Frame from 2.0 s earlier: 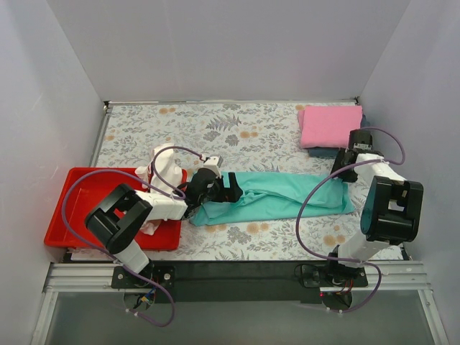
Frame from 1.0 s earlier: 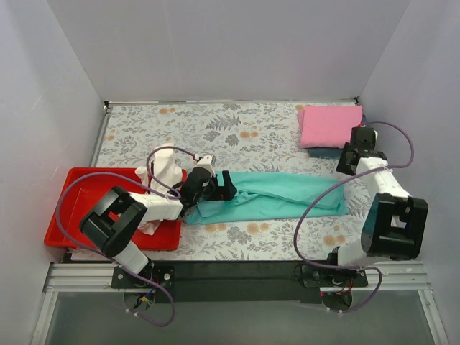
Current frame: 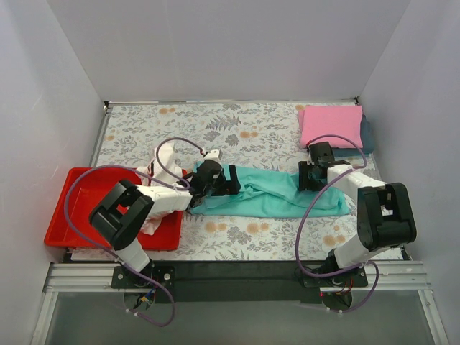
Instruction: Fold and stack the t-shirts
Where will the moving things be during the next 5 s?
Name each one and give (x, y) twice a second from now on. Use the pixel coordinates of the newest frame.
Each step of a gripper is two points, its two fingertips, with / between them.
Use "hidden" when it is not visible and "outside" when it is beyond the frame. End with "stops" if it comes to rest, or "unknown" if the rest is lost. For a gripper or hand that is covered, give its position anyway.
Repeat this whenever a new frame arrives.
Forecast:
teal t-shirt: (267, 193) (264, 189) (261, 184) (257, 186) (255, 188) (255, 188) (255, 188) (254, 184) (253, 180) stops
robot's left gripper: (226, 193)/(240, 180) (224, 170)/(238, 158) (229, 154)/(243, 143) (241, 147)/(255, 137) (249, 141)/(263, 132) (230, 138)/(246, 127) (226, 161)/(241, 150) (235, 155)/(249, 145) (243, 145)/(257, 136) (239, 143)/(253, 134) (237, 190)/(253, 180)
robot's right gripper: (302, 188)/(311, 189) (299, 188)/(308, 188) (284, 197)/(293, 196) (268, 212)/(277, 210) (270, 201)/(281, 198) (276, 197)/(289, 193) (276, 218)/(287, 213) (270, 227)/(281, 224) (259, 225)/(269, 222) (258, 219)/(270, 214) (266, 225)/(280, 220)

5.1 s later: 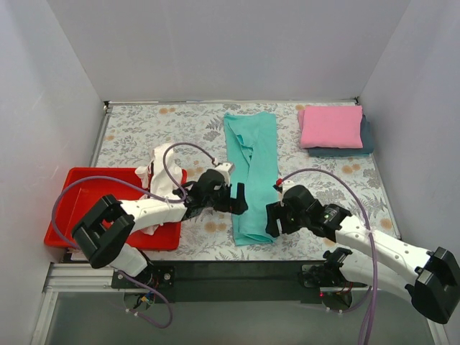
teal t-shirt: (252, 178) (252, 178) (252, 178) (253, 178) (253, 178) (253, 178) (253, 179) (253, 181) (252, 174) (251, 161) (250, 150)
robot's left gripper: (232, 210)/(249, 200) (231, 230)/(247, 219) (233, 240)/(248, 230) (241, 240)/(244, 239) (242, 240)/(242, 240) (241, 240)/(241, 240) (239, 240)/(239, 240) (235, 243)/(235, 243) (238, 224)/(238, 224) (240, 183)/(240, 183) (236, 163)/(236, 163)
robot's right gripper: (267, 229)/(281, 224) (267, 240)/(280, 236) (263, 238)/(276, 234) (271, 238)/(272, 238) (270, 239)/(275, 238) (274, 236)/(280, 235) (280, 236)/(280, 236) (280, 243)/(280, 243) (276, 227)/(276, 227) (273, 188)/(273, 188) (272, 166)/(272, 166)

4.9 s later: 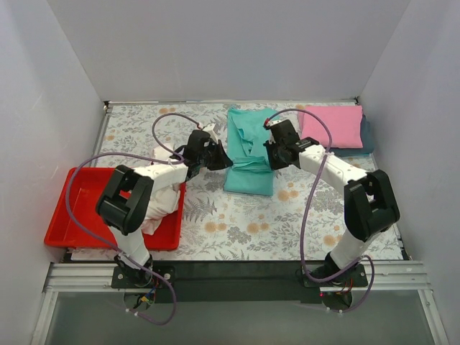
teal t-shirt: (250, 152) (251, 144) (252, 137) (253, 132) (253, 132) (254, 136) (255, 141) (254, 163) (251, 190) stops
robot's left gripper: (236, 163)/(236, 163) (237, 151)/(237, 151) (238, 130)/(238, 130) (227, 144)/(234, 129) (232, 161)/(241, 147) (232, 157)/(240, 146) (241, 157)/(241, 157) (237, 191)/(237, 191) (228, 223)/(232, 220) (225, 212)/(230, 209) (241, 207)/(246, 203)
robot's right gripper: (272, 166)/(272, 166) (270, 151)/(270, 151) (273, 127)/(273, 127) (268, 136)/(282, 135) (271, 157)/(288, 155) (270, 160)/(281, 160) (274, 164)/(274, 164) (275, 203)/(275, 203) (276, 226)/(284, 224) (257, 213)/(265, 210) (250, 221)/(257, 218)

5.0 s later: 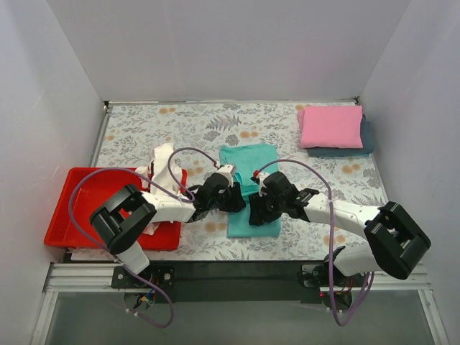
robot's left gripper: (242, 206)/(247, 202) (239, 193)/(245, 188) (239, 183)/(245, 179) (237, 172)/(243, 167) (224, 195)/(231, 190) (227, 194)/(235, 191) (232, 193)/(239, 190) (237, 189)/(239, 188) (239, 187)/(239, 187) (240, 184)/(240, 184) (241, 177)/(241, 177)

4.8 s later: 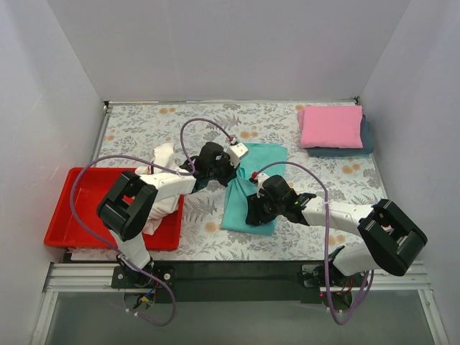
teal t-shirt: (254, 188) (256, 188) (258, 188) (259, 188) (259, 189) (259, 189) (262, 199) (258, 216) (252, 230) (245, 237) (241, 217)
robot's left gripper: (239, 180)/(239, 180) (240, 176)/(241, 176) (235, 158)/(240, 158) (231, 196)/(238, 192) (230, 224)/(237, 216) (236, 228)/(244, 221) (244, 233)/(244, 233) (238, 250)/(238, 250) (234, 268)/(234, 268) (232, 261)/(232, 261) (226, 230)/(226, 230)
robot's right gripper: (249, 221)/(255, 218) (251, 221)/(257, 218) (252, 222)/(259, 218) (260, 216)/(275, 210) (279, 227)/(295, 224) (276, 228)/(284, 227) (278, 237)/(278, 237) (276, 253)/(276, 253) (278, 274)/(278, 274) (269, 264)/(269, 264) (262, 238)/(262, 238)

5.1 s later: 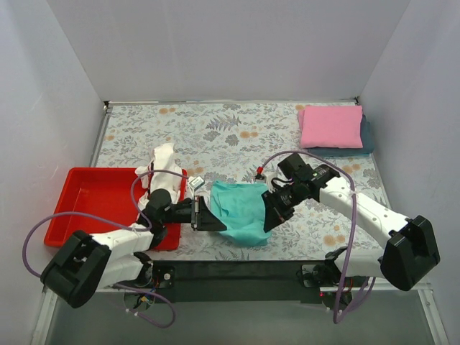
teal t-shirt: (241, 213) (239, 203) (241, 210) (241, 229) (240, 221) (239, 216) (240, 203) (240, 203) (241, 206) (241, 208) (240, 213)
robot's left gripper: (227, 225)/(227, 225) (230, 215)/(230, 215) (224, 219)/(224, 219) (216, 243)/(216, 243) (224, 225)/(224, 225) (226, 210)/(226, 210) (228, 185)/(228, 181) (226, 158)/(228, 144) (230, 190)/(237, 178) (232, 212)/(240, 200) (232, 217)/(239, 204)
robot's right gripper: (264, 230)/(264, 230) (259, 219)/(259, 219) (265, 243)/(265, 243) (270, 260)/(270, 260) (263, 244)/(263, 244) (263, 226)/(263, 226) (262, 203)/(266, 203) (266, 190)/(278, 187) (266, 216)/(279, 218) (263, 220)/(275, 224) (251, 222)/(262, 224)

